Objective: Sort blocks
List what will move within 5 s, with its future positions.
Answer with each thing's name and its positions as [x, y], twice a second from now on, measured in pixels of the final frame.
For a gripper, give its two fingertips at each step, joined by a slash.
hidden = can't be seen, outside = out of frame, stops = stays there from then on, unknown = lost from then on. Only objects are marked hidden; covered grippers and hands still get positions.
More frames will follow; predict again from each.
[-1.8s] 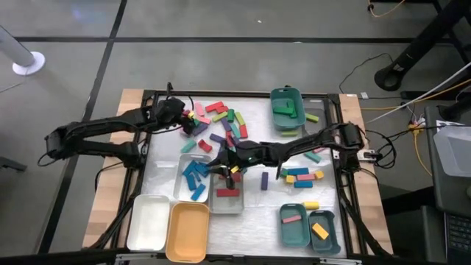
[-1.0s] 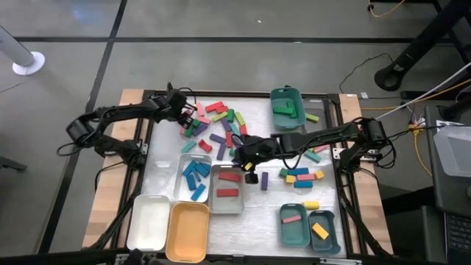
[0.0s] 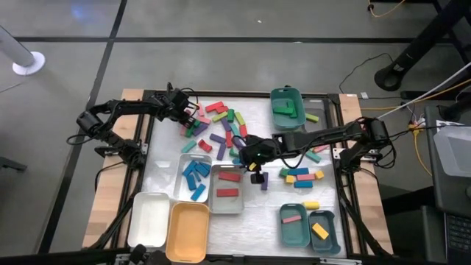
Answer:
red block: [189, 113] [201, 132] [214, 150] [226, 169] [229, 176] stops
robot's left gripper: [182, 116]/[185, 118] [189, 106]/[191, 108] [213, 130]/[215, 132] [228, 169]/[227, 173] [227, 178]/[227, 184] stops
robot's right gripper: [241, 167]/[240, 162] [264, 150]/[264, 146] [282, 151]/[283, 147] [282, 153]/[283, 149] [282, 159]/[282, 155] [271, 170]/[271, 167] [263, 174]/[261, 170] [259, 171]/[257, 166] [266, 177]/[260, 170] [268, 183]/[261, 177] [271, 184]/[265, 180]

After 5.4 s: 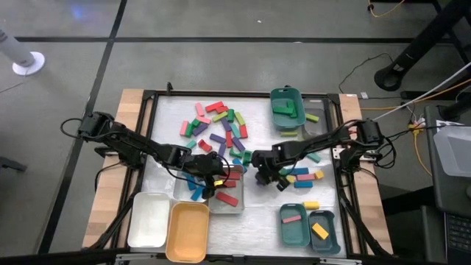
purple block: [261, 179] hidden hidden hidden hidden hidden [187, 228] [187, 233] stops
robot's left gripper: [227, 176]/[227, 186] [234, 165]/[236, 175] [236, 160]/[238, 170] [235, 160]/[236, 168] [235, 163]/[235, 165] [226, 171]/[226, 173] [188, 223]/[187, 226] [185, 223]/[184, 227] [186, 220]/[185, 227] [186, 220]/[185, 227] [199, 206]/[198, 214]
robot's right gripper: [263, 180]/[262, 178] [251, 172]/[249, 169] [239, 165]/[238, 162] [236, 165]/[235, 161] [237, 166]/[235, 160] [260, 168]/[258, 158] [275, 169]/[275, 160] [278, 170]/[280, 161] [280, 172]/[283, 163] [284, 178]/[287, 169] [285, 176]/[286, 170]

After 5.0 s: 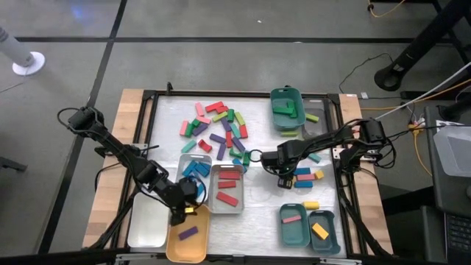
robot's left gripper: [199, 206]/[198, 214] [216, 188]/[215, 197] [222, 167]/[223, 175] [227, 139]/[229, 146] [222, 117]/[225, 124] [217, 118]/[219, 124] [220, 120]/[222, 127] [220, 121]/[222, 128] [219, 124]/[221, 130] stops
robot's right gripper: [285, 176]/[286, 170] [284, 157]/[283, 151] [291, 124]/[291, 118] [291, 112]/[294, 104] [293, 119]/[295, 109] [291, 130]/[293, 121] [295, 137]/[298, 127] [291, 143]/[293, 133] [288, 144]/[291, 134] [286, 144]/[289, 135] [286, 150]/[288, 144]

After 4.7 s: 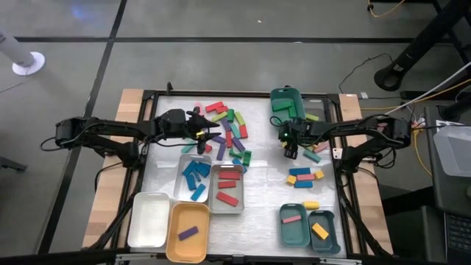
robot's right gripper: [286, 146]/[288, 137] [286, 151]/[287, 146] [284, 152]/[285, 148] [280, 146]/[281, 142] [308, 128]/[309, 122] [323, 124]/[325, 118] [321, 128]/[324, 120] [325, 142]/[329, 137] [319, 151]/[322, 145] [325, 155]/[327, 149] [318, 153]/[321, 146]

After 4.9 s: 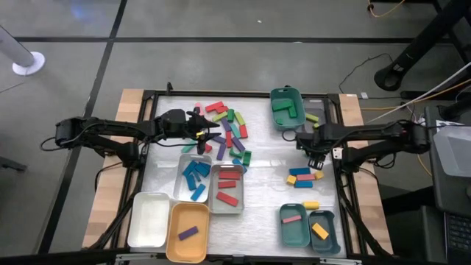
robot's right gripper: [317, 154]/[320, 148] [321, 154]/[323, 148] [321, 153]/[323, 147] [316, 157]/[319, 151] [308, 160]/[311, 153] [298, 156]/[299, 149] [299, 158]/[300, 151] [299, 156]/[299, 154] [292, 171]/[292, 169] [292, 209]/[292, 205] [289, 204]/[289, 201]

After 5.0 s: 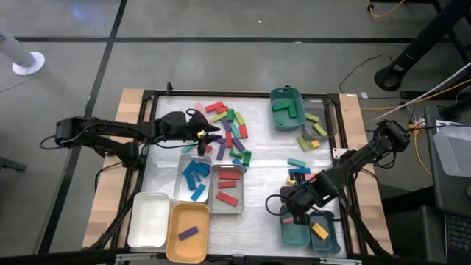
pink block: [305, 177] [305, 177] hidden [305, 177] [305, 177] [306, 177] [306, 191] stops
blue block: hidden hidden hidden [303, 184] [303, 184] [303, 184] [303, 197] stops
robot's left gripper: [221, 130]/[222, 137] [222, 143]/[223, 150] [223, 147]/[222, 155] stops
robot's right gripper: [289, 204]/[289, 201] [288, 202]/[288, 199] [283, 189]/[284, 183] [289, 177]/[294, 167] [289, 183]/[293, 173] [290, 183]/[294, 174] [292, 188]/[294, 184] [295, 194]/[296, 189] [319, 222]/[320, 215] [318, 222]/[320, 215] [311, 220]/[314, 213]

